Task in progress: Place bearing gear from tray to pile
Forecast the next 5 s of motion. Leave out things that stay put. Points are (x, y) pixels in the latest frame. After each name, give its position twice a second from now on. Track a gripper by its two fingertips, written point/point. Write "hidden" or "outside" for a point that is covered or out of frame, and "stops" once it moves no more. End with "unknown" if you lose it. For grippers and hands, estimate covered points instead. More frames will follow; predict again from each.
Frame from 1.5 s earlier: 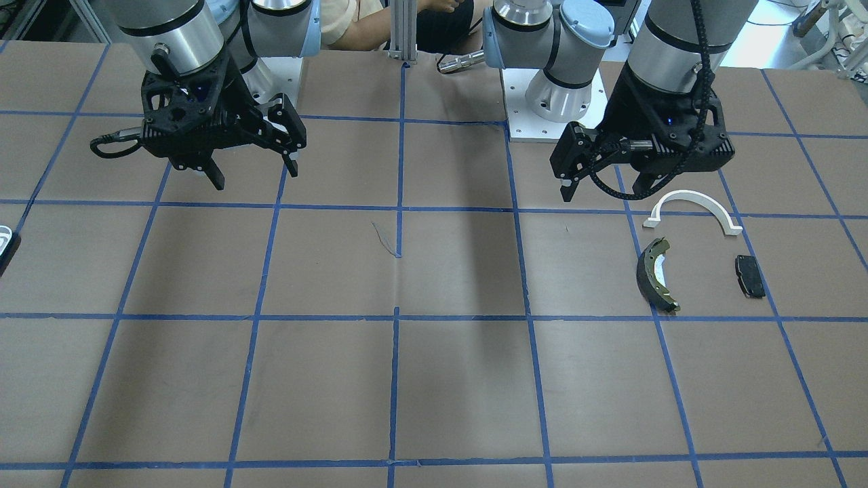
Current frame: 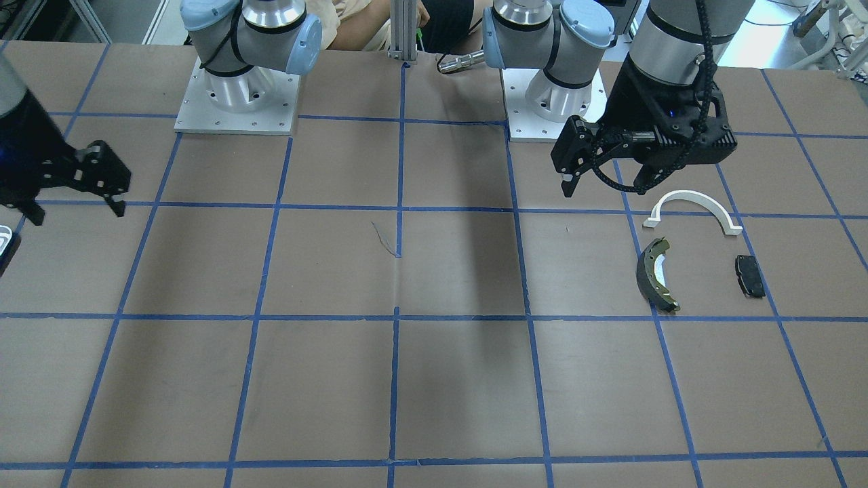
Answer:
robot's right gripper: (117, 216)/(43, 224) outside outside outside outside outside outside outside outside outside (14, 328)/outside

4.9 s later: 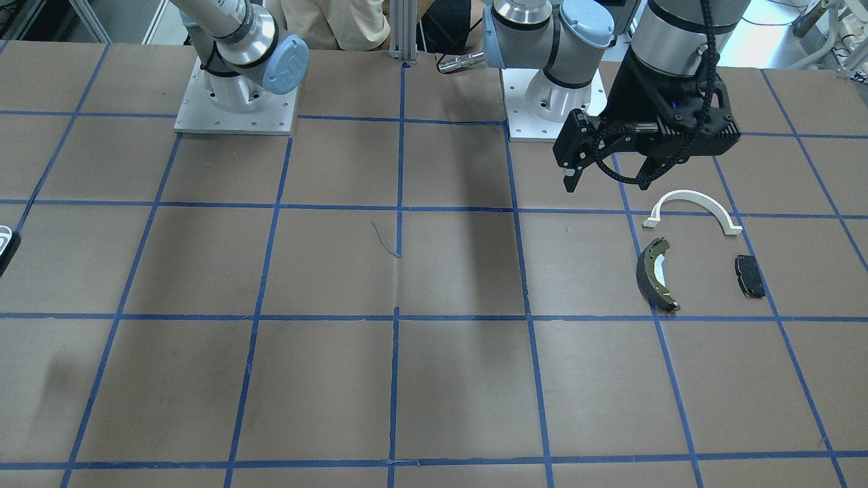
robot's left gripper: (636, 187)/(570, 189) (636, 187)/(570, 189) (636, 187)/(570, 189) (636, 187)/(570, 190) (631, 196)/(567, 199) (586, 229)/(531, 233) (500, 259)/(453, 264) (461, 273)/(415, 275) (455, 272)/(412, 273) (441, 275)/(425, 275) (455, 290)/(443, 290)
robot's right gripper: outside (164, 312)/(148, 313) (337, 280)/(323, 279) (424, 271)/(412, 270) (433, 274)/(407, 276) (337, 283)/(280, 293) (152, 280)/(85, 301) (1, 252)/outside outside outside outside

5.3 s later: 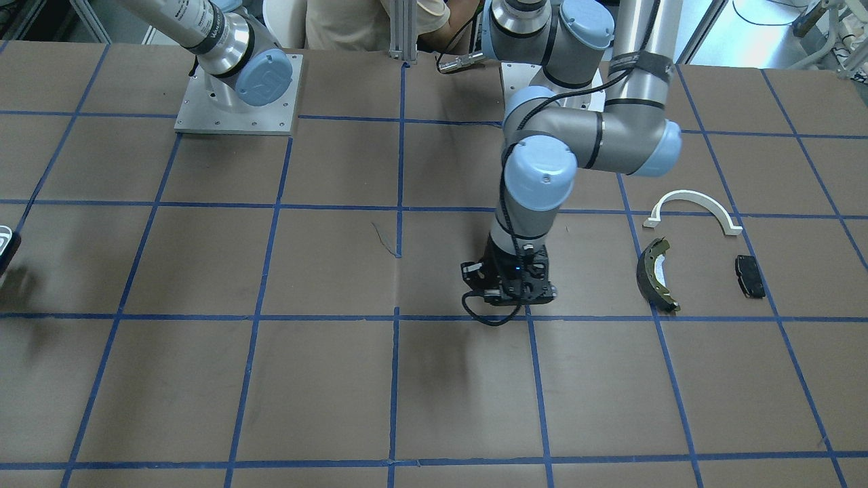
robot's left gripper: (496, 298)/(484, 298) (604, 284)/(591, 285) (696, 274)/(684, 275) (713, 279)/(699, 279) (731, 277)/(689, 276) (723, 270)/(676, 267) (694, 239)/(638, 240) (630, 193)/(565, 192) (610, 183)/(547, 183) (605, 187)/(543, 187) (523, 231)/(466, 231)
robot's right gripper: outside outside outside outside outside (50, 316)/(36, 324) (221, 303)/(207, 309) (370, 271)/(357, 274) (424, 258)/(411, 260) (411, 276)/(373, 277) (300, 262)/(240, 262)

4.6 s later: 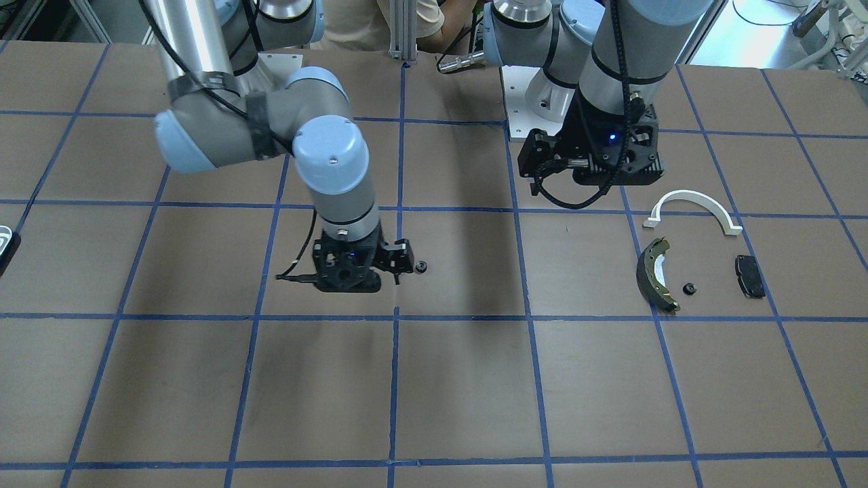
robot's left gripper: (596, 191)/(535, 192) (503, 245)/(449, 244) (445, 273)/(398, 274) (438, 271)/(393, 271) (443, 262)/(400, 262) (432, 265)/(410, 265) (427, 266)/(415, 266) (460, 252)/(448, 253) (584, 242)/(572, 243) (709, 257)/(697, 257) (720, 278)/(709, 277)
robot's right gripper: (393, 280)/(347, 280) (286, 247)/(224, 246) (275, 206)/(210, 208) (260, 196)/(190, 202) (260, 186)/(189, 191) (248, 188)/(176, 189) (239, 190)/(166, 190) stops

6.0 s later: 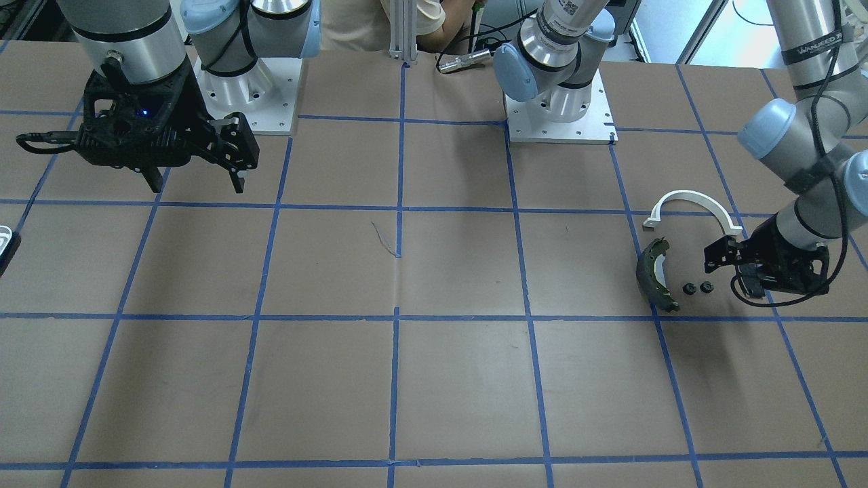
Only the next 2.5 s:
robot's left gripper: (752, 275)/(707, 269) (757, 217)/(702, 212) (668, 172)/(605, 172) (625, 186)/(561, 186) (611, 178)/(548, 178) (612, 175)/(550, 175)

